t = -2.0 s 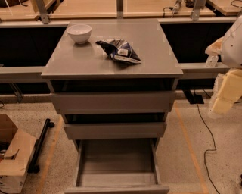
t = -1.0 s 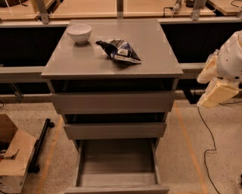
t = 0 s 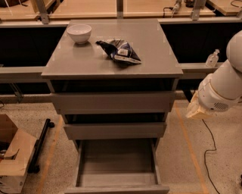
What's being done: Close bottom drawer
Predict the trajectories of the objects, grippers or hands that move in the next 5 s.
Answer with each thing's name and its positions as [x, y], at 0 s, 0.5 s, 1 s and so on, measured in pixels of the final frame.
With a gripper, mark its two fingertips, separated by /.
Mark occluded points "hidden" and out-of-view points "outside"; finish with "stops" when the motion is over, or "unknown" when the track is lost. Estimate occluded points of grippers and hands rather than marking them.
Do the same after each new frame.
white robot gripper with yellow fingers: [191, 104]/[188, 116] [182, 114]/[179, 125] [173, 129]/[171, 138] [168, 137]/[166, 145] [168, 138]/[166, 146] [158, 152]/[157, 159] [150, 165]/[149, 171] [149, 174]/[147, 180] [148, 177]/[146, 182] [149, 180]/[148, 185] [150, 185]/[150, 190]

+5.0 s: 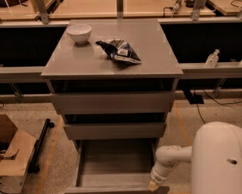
gray wooden drawer: [117, 167] [117, 167] [117, 167] [117, 166] [117, 166] [117, 166] [117, 166] [117, 165] [117, 162] [117, 161] [117, 158]
white robot gripper with yellow fingers: [150, 185]/[150, 190] [150, 189]/[150, 192] [150, 192]/[150, 192] [150, 192]/[150, 192] [149, 192]/[149, 192] [149, 192]/[149, 192] [149, 192]/[149, 192] [148, 192]/[149, 192] [148, 189]/[148, 192] [147, 188]/[148, 192] [147, 185]/[148, 189]

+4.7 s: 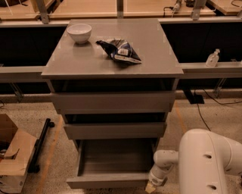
gray wooden drawer: [117, 161] [117, 157] [117, 155] [116, 153] [116, 150] [116, 146] [116, 145] [116, 145] [116, 143] [116, 140] [116, 139]
white robot gripper with yellow fingers: [147, 188]/[148, 192] [147, 184]/[148, 188] [147, 180]/[148, 184] [146, 175]/[147, 179] [144, 169]/[146, 173] [143, 163]/[144, 167] [142, 161]/[143, 164] [141, 160]/[142, 163] [139, 156]/[140, 159] [138, 151]/[139, 155] [137, 149]/[138, 152]

